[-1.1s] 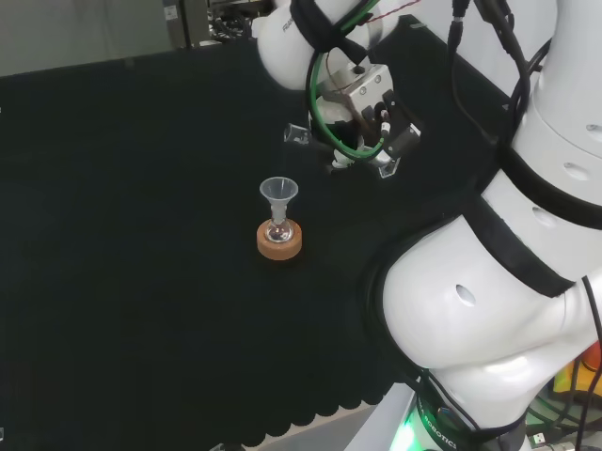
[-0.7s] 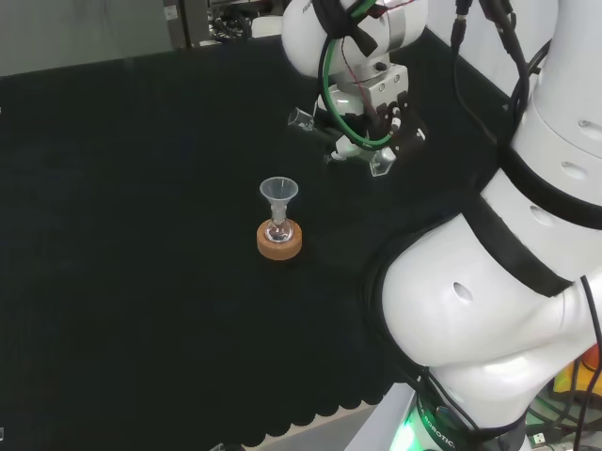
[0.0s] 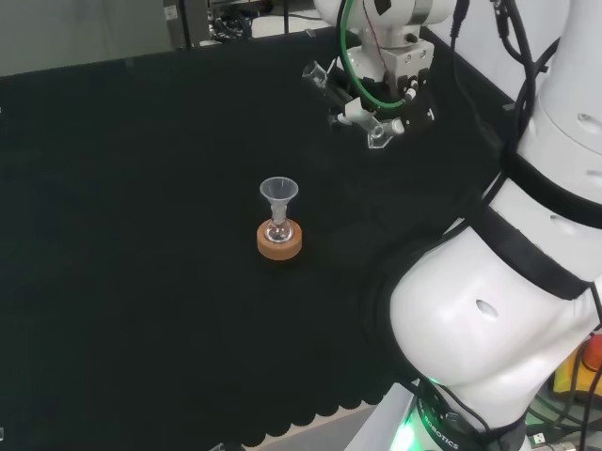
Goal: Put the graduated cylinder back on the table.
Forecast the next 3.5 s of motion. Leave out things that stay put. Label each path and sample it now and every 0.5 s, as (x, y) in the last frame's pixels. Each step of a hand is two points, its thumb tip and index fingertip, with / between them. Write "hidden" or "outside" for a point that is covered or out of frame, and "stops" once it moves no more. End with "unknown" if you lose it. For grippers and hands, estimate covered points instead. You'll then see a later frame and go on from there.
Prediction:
glass graduated cylinder: (346, 105) (326, 108) (307, 110) (291, 112) (292, 114) stops
five-fingered robot hand: (333, 119)/(325, 86) (313, 119)/(308, 89) (293, 118)/(292, 92) (277, 118)/(280, 94) (278, 118)/(281, 96) (279, 118)/(283, 97) (281, 118)/(285, 97) (281, 120)/(279, 101)

